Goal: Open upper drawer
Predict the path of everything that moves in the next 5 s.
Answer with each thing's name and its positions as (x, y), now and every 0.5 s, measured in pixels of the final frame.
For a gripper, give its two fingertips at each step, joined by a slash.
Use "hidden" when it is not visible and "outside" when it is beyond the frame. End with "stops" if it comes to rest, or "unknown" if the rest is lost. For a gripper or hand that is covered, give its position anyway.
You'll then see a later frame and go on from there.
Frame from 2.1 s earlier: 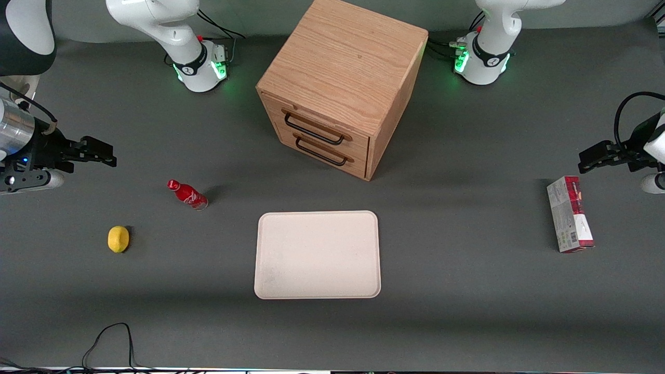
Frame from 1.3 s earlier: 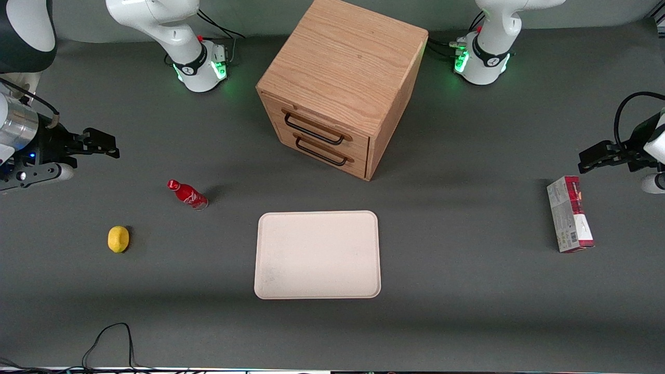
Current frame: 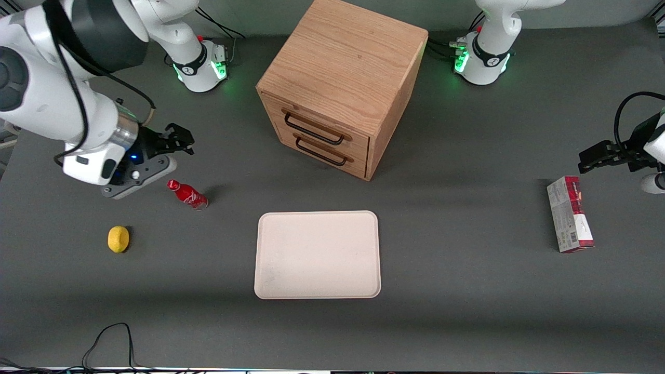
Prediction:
gripper: (154, 171)/(189, 152) (208, 169)/(241, 145) (259, 170)/(283, 142) (292, 154)/(306, 120) (297, 155)/(308, 122) (298, 158)/(309, 126) (301, 158)/(312, 127) (302, 159)/(313, 129) (305, 161)/(316, 132) (304, 165)/(315, 135) (297, 174)/(307, 144)

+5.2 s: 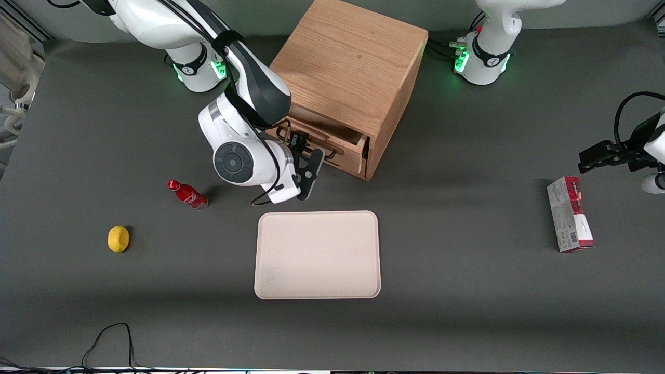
wooden upper drawer with black handle: (332, 95) (328, 102) (324, 110) (320, 119) (316, 125) (313, 131) (309, 138) (305, 144) (304, 148) (300, 154) (297, 160)
gripper: (295, 175)/(306, 145) (292, 182)/(303, 152) (284, 191)/(297, 161) (277, 198)/(290, 169) (276, 205)/(289, 175) (273, 213)/(287, 183) (266, 221)/(281, 192) (261, 227)/(277, 198) (260, 231)/(276, 202) (254, 238)/(271, 209) (248, 244)/(265, 216)

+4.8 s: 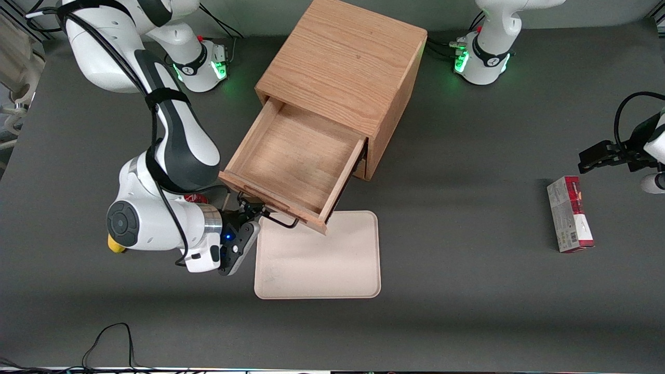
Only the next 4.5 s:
gripper: (250, 243)/(267, 214) (246, 247)/(264, 218) (241, 251)/(259, 223) (240, 251)/(259, 223) (236, 256)/(256, 227) (224, 255)/(243, 225) (167, 231)/(195, 204) (137, 162)/(170, 146) (83, 131)/(117, 120) (72, 163)/(108, 155)

